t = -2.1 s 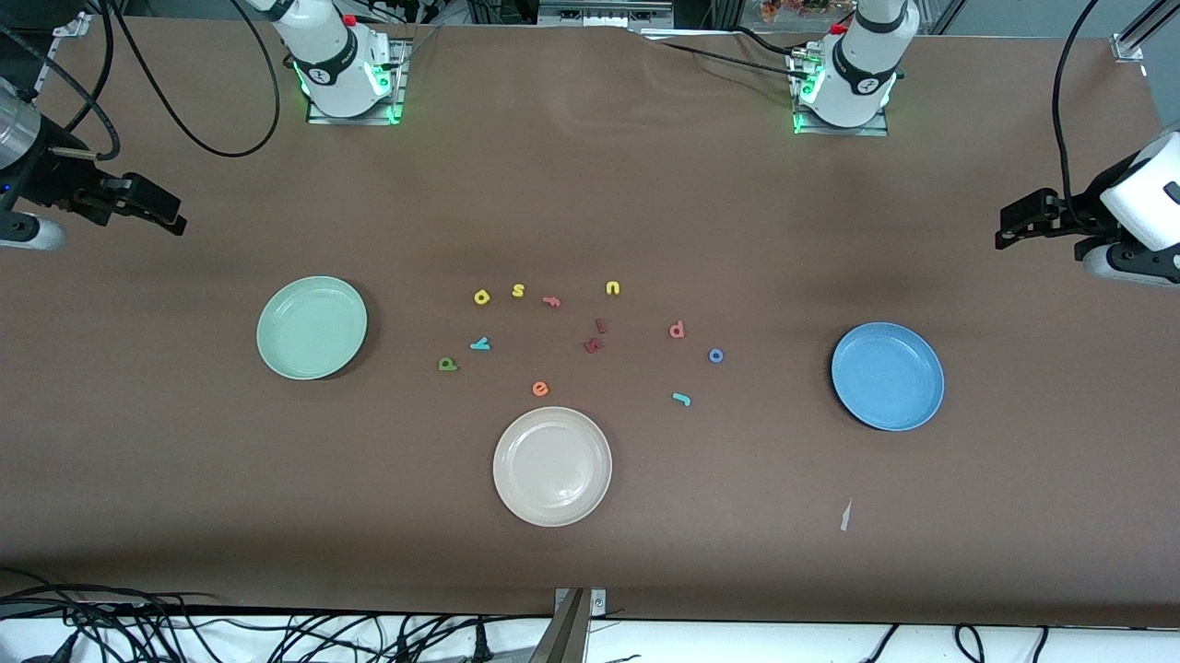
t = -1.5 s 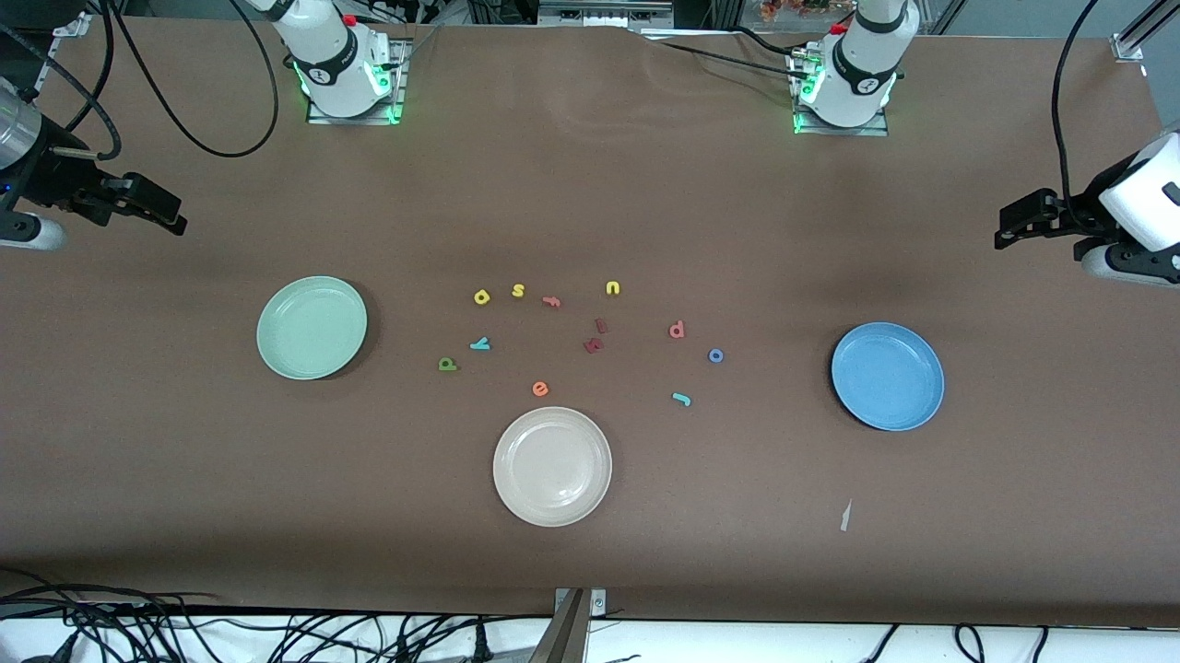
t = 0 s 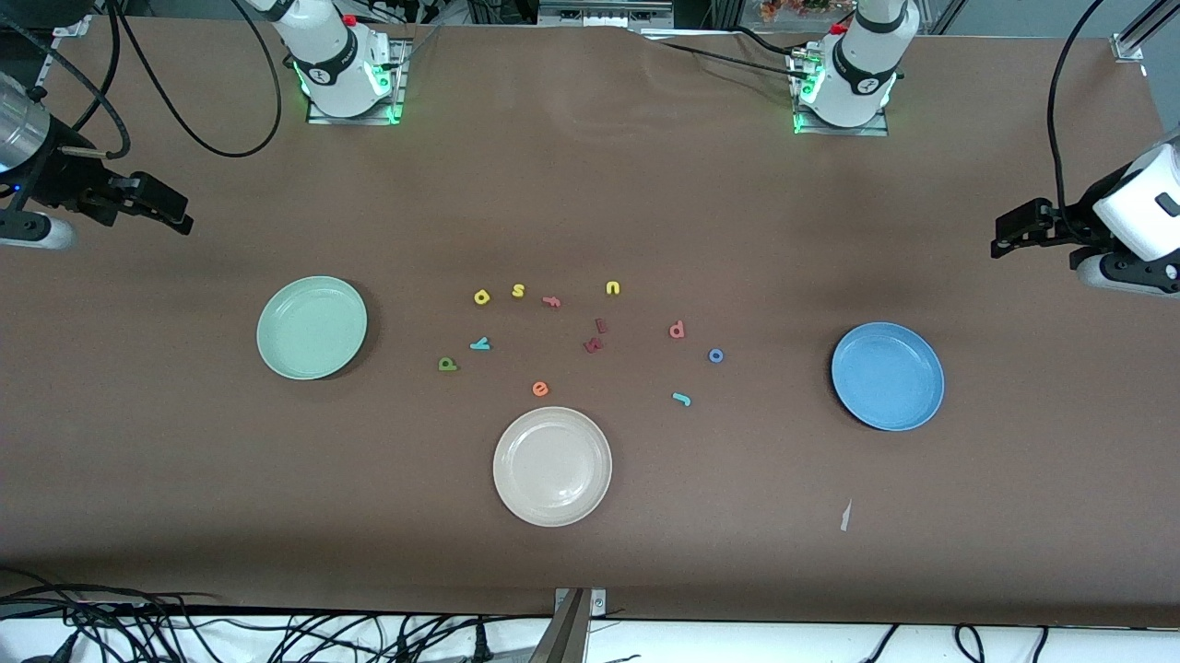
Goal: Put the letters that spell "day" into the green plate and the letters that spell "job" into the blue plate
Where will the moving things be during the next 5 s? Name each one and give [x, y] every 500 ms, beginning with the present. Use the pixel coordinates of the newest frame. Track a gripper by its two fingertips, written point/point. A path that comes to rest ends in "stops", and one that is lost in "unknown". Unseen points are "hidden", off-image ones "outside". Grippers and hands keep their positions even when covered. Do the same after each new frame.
robot's left gripper: [994, 251]/[1067, 261] [994, 251]/[1067, 261] [994, 251]/[1067, 262] [987, 250]/[1060, 262] [985, 250]/[1058, 262] [984, 250]/[1056, 262] [984, 251]/[1056, 263] [984, 251]/[1056, 263] [984, 251]/[1056, 263] [980, 256]/[1052, 268] [854, 311]/[913, 318]

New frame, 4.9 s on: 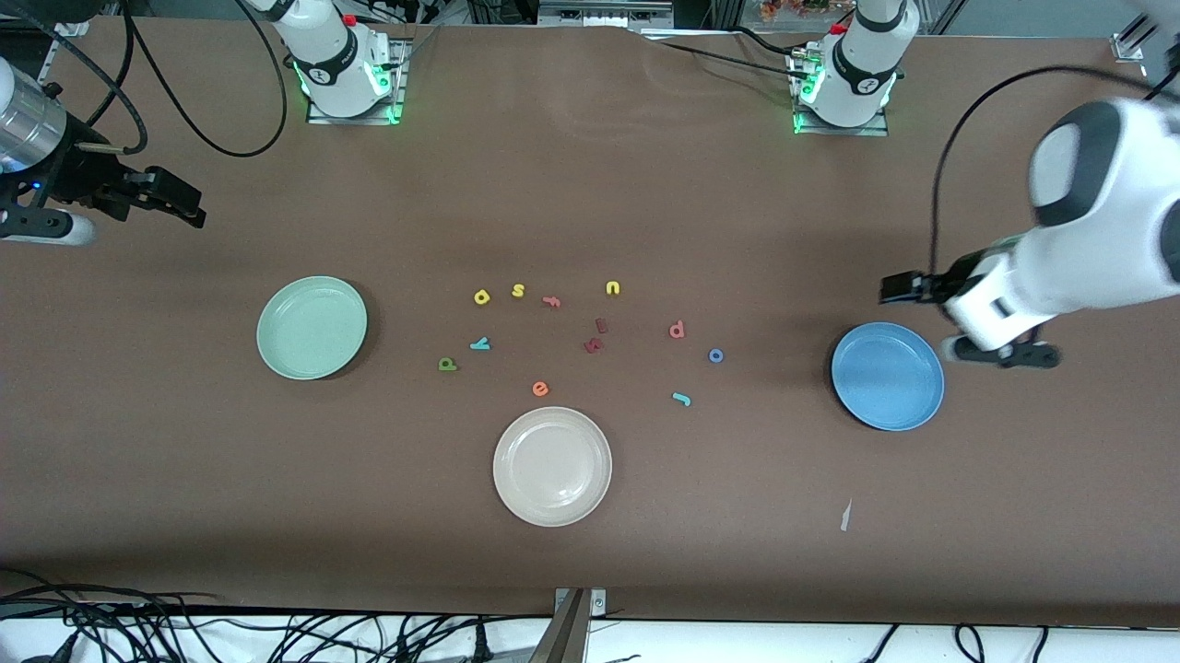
green letter d: [448, 365] [448, 365] [448, 365] [448, 365] [448, 365] [448, 365] [448, 365] [448, 365] [448, 365] hidden [463, 333]
robot's left gripper: [885, 295]/[945, 301] [753, 357]/[807, 362] [700, 370]/[748, 371] [692, 358]/[739, 355] [695, 352]/[729, 349] [699, 349]/[725, 348] [702, 349]/[720, 348] stops
robot's right gripper: [130, 215]/[199, 221] [131, 214]/[200, 221] [137, 215]/[206, 220] [139, 215]/[209, 220] [139, 215]/[209, 220] [175, 228]/[242, 230] [305, 303]/[363, 308] [384, 338]/[429, 362] [421, 351]/[448, 378] [430, 353]/[452, 378] [443, 363]/[450, 370]

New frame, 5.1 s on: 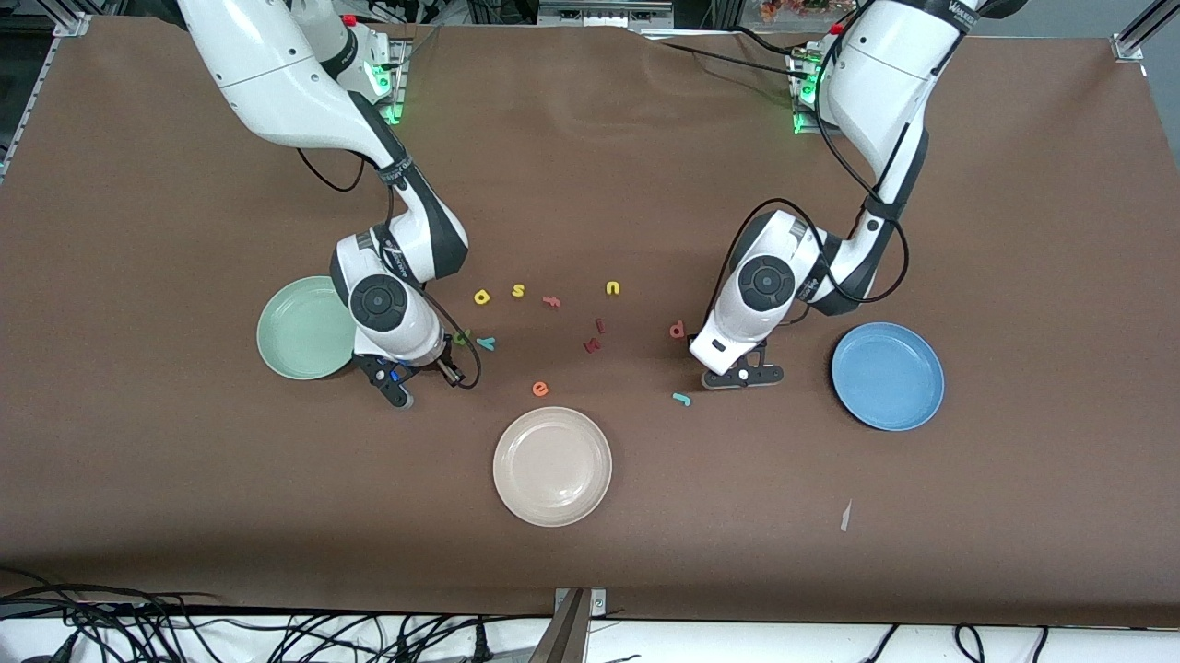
robot's left gripper: [711, 354]/[723, 353] [767, 368]/[780, 368] [848, 368]/[860, 372] [870, 362]/[897, 377] [790, 361]/[838, 374] [692, 348]/[741, 349] [654, 336]/[699, 333] [654, 328]/[692, 326] [663, 330]/[684, 328] [672, 333]/[687, 333] [765, 352]/[780, 354]
robot's right gripper: [444, 364]/[448, 369] [430, 369]/[435, 374] [450, 332]/[476, 364] [446, 322]/[471, 355] [448, 320]/[467, 345] [448, 320]/[467, 344] [454, 327]/[466, 342] [456, 330]/[465, 340] [372, 326]/[385, 334] [314, 312]/[335, 322] [346, 321]/[388, 345]

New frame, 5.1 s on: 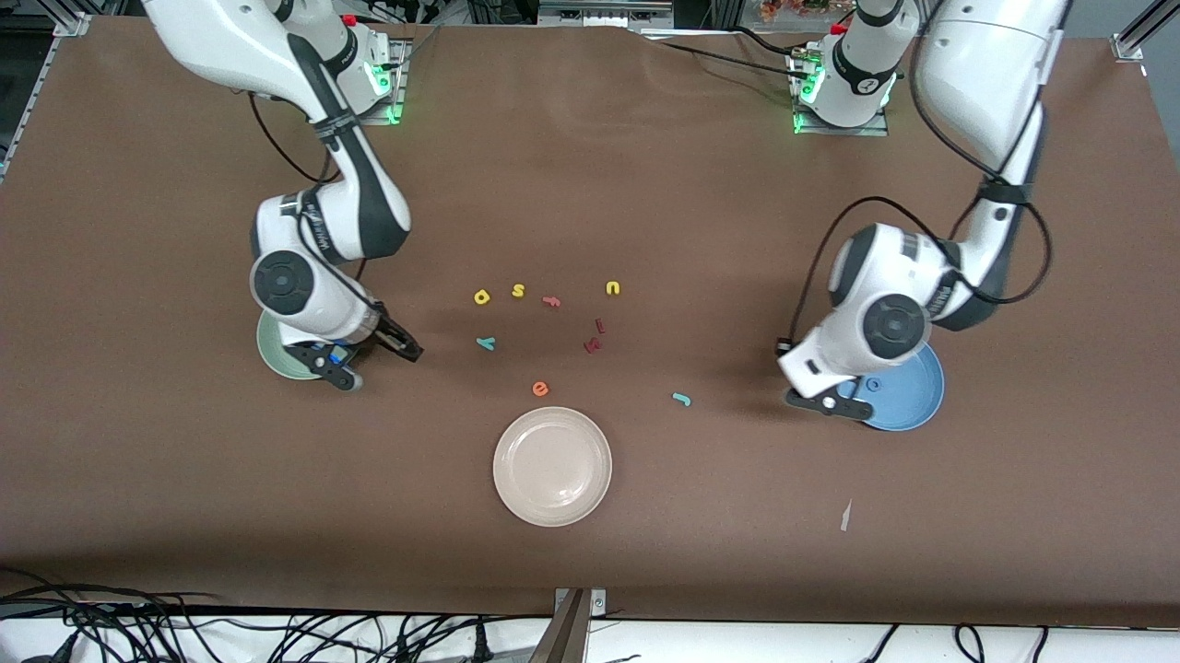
teal letter y: [485, 343] hidden hidden hidden hidden hidden hidden [289, 328] stops
robot's left gripper: [795, 359]/[811, 362] [874, 368]/[894, 376] [829, 380]/[881, 389] [734, 397]/[781, 381] [687, 411]/[725, 380] [666, 415]/[695, 381] [670, 408]/[686, 386] [674, 404]/[681, 394] [689, 409]/[692, 405] [781, 392]/[787, 390] [854, 389]/[861, 389]
robot's right gripper: [370, 323]/[410, 350] [446, 318]/[478, 352] [468, 318]/[497, 352] [479, 331]/[493, 347] [479, 336]/[487, 346] [397, 331]/[408, 339] [283, 311]/[296, 316] [273, 305]/[307, 317] [371, 283]/[412, 308] [446, 275]/[477, 305] [472, 284]/[493, 307]

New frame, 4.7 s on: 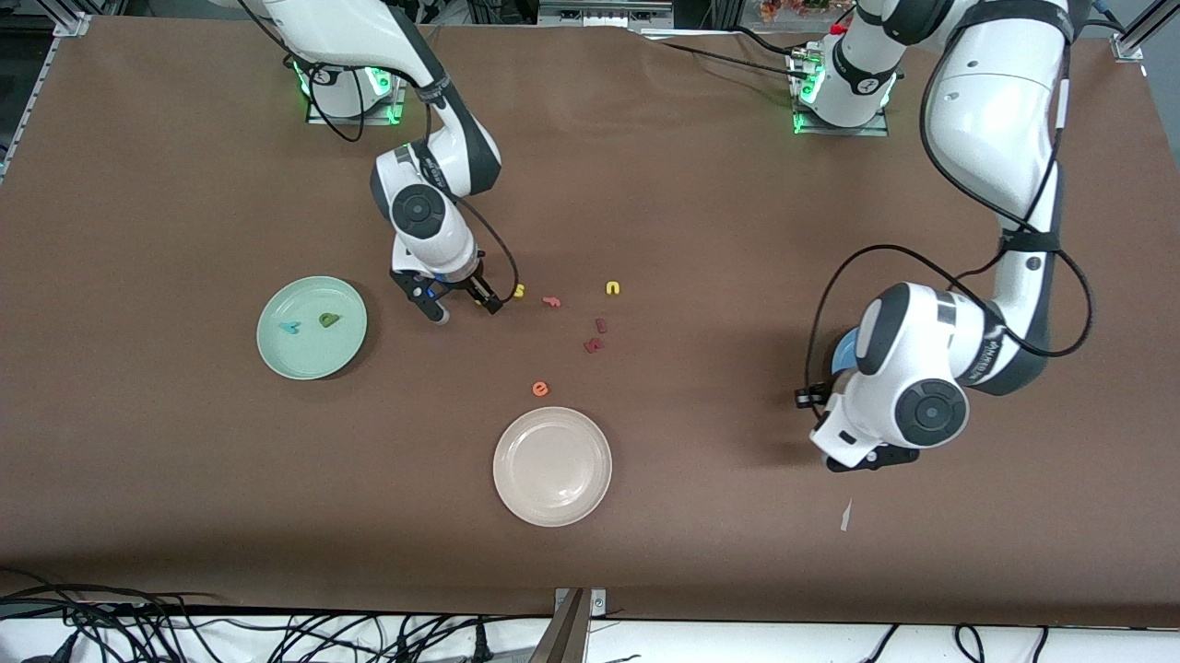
robot's left gripper: [815, 389]/[821, 388] [863, 394]/[869, 394] [867, 380]/[875, 380] [881, 373]/[926, 373] [931, 334]/[994, 330] [986, 322]/[1053, 313] [989, 269]/[1062, 264] [998, 232]/[1073, 228] stops
robot's right gripper: [460, 275]/[489, 305] [473, 287]/[492, 307] [473, 298]/[481, 307] [369, 314]/[381, 322] [296, 325]/[312, 331] [276, 319]/[326, 333] [216, 294]/[274, 296] [151, 281]/[215, 279] [100, 260]/[171, 258] [104, 223]/[174, 220] [101, 236]/[173, 233]

